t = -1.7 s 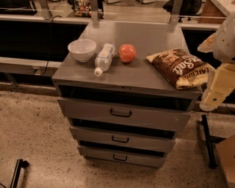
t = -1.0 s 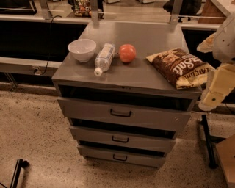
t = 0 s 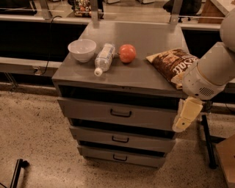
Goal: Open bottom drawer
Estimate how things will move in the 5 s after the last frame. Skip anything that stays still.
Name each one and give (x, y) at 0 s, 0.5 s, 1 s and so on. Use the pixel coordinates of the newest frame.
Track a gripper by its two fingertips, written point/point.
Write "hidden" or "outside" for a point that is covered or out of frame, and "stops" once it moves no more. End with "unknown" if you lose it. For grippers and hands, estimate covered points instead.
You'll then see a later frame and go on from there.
robot gripper with yellow fingers: (171, 81)/(177, 130) (151, 102)/(160, 146) (137, 116)/(148, 159) (127, 126)/(139, 169) (124, 137)/(136, 180) (123, 148)/(137, 187) (124, 151)/(138, 187) (131, 152)/(140, 187) (133, 152)/(139, 187) (132, 149)/(135, 187) (133, 154)/(134, 187)

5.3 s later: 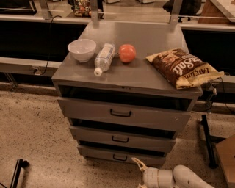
robot gripper with yellow fingers: (132, 159)/(134, 187) (130, 160)/(132, 187) (133, 159)/(133, 187) (139, 155)/(135, 187) (141, 152)/(136, 185) (139, 152)/(134, 185) (139, 151)/(133, 183) (140, 150)/(133, 178) (139, 152)/(134, 171) (140, 152)/(135, 170) (140, 152)/(135, 169)

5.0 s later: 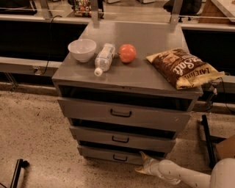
gray drawer with black handle: (121, 154) (120, 157) (119, 158) (119, 158) (119, 158) (119, 158) (119, 158) (119, 160) (117, 164) (116, 168) (116, 168)
robot gripper with yellow fingers: (140, 152)/(135, 169) (139, 156)/(135, 173) (138, 159)/(134, 178) (138, 156)/(135, 184) (139, 152)/(134, 184) (137, 156)/(134, 183) (136, 159)/(134, 178) (136, 163)/(134, 176) (135, 171)/(134, 182) (133, 179)/(135, 187) (134, 170)/(138, 187)

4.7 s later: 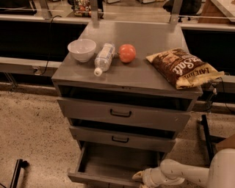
robot gripper with yellow fingers: (133, 178)/(136, 187) (135, 166)/(139, 187) (138, 160)/(140, 186) (139, 161)/(139, 182) (136, 166)/(136, 175) (135, 168)/(135, 170) (135, 168)/(135, 170) (136, 170)/(136, 172) (136, 175)/(136, 178) (135, 180)/(135, 182) (134, 182)/(135, 184)

